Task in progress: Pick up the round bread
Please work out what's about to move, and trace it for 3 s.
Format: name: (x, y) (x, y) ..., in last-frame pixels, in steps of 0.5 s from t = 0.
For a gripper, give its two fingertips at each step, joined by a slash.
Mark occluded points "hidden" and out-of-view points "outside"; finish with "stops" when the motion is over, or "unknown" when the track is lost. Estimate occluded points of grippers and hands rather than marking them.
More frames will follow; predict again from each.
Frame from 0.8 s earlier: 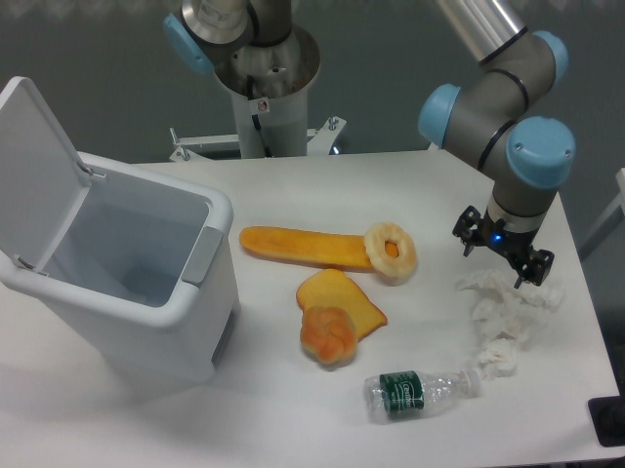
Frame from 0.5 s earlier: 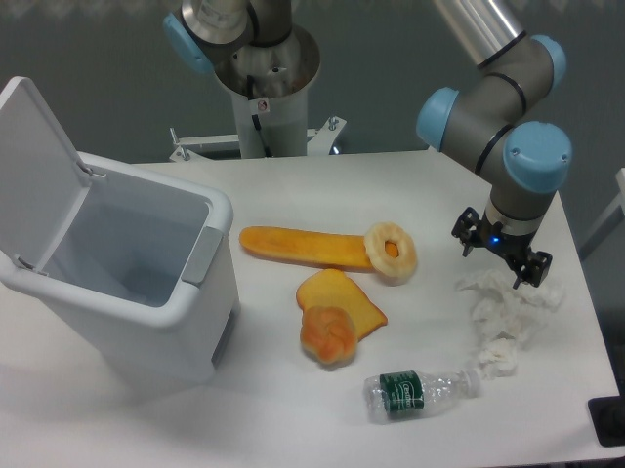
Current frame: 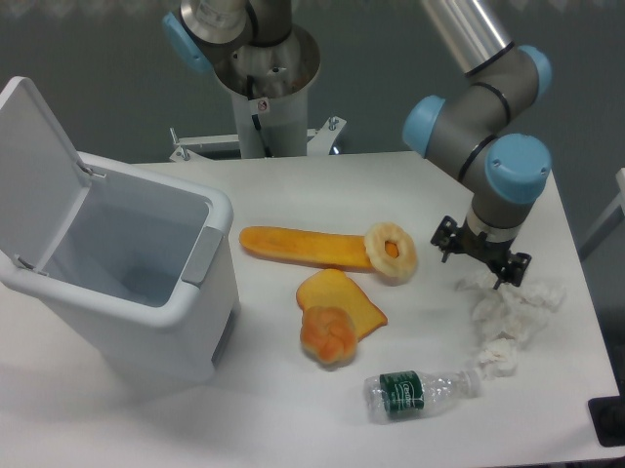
round knotted bread roll: (328, 334) (328, 334) (328, 334) (329, 336) (329, 338) (339, 344) (352, 349)
gripper: (497, 281)/(449, 257) (459, 296)/(407, 279) (398, 319)/(347, 304) (367, 332)/(322, 319) (356, 334)/(330, 327) (341, 336)/(341, 336) (416, 331)/(416, 331)

